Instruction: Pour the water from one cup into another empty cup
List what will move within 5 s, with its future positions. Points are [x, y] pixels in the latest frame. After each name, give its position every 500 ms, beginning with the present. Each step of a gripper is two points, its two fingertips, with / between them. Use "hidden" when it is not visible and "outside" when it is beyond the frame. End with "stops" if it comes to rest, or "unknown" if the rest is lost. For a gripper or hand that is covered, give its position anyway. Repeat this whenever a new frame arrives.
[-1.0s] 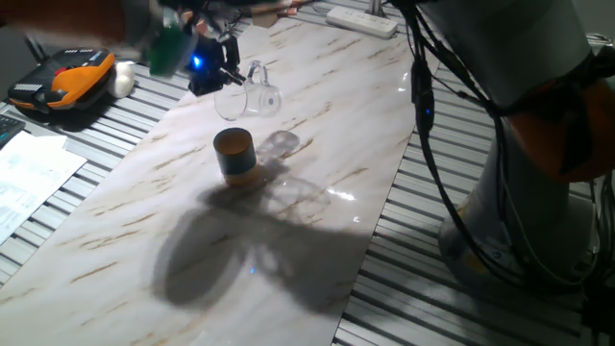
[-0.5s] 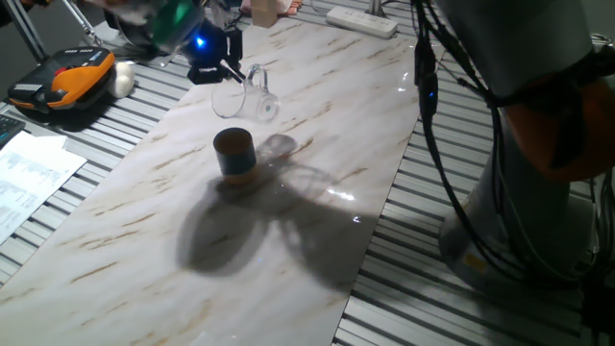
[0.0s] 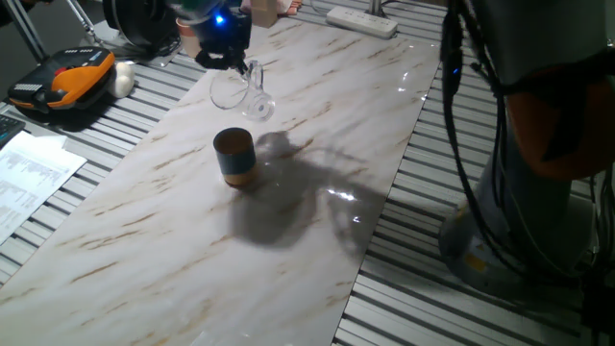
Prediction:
clear glass mug: [243, 93] [242, 95] [243, 96] [245, 97] [251, 100] [256, 103] [264, 112] stops
gripper: [240, 72]/[241, 70] [247, 71]/[248, 70] [249, 72]/[250, 72] [253, 69]/[254, 68] [258, 72]/[260, 71] [263, 73]/[264, 73] [271, 79]/[272, 78] [276, 80]/[277, 80] [277, 83]/[278, 83] stops

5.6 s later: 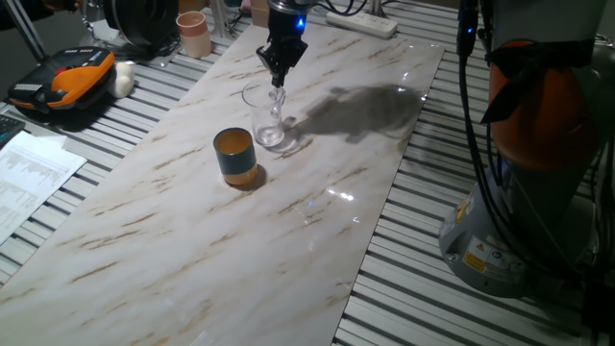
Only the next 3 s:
gripper: [276, 85]/[277, 85] [275, 87]/[278, 86] [273, 84]/[280, 83] [265, 74]/[275, 72] [252, 61]/[252, 61] [241, 63]/[241, 63] [233, 74]/[233, 74]

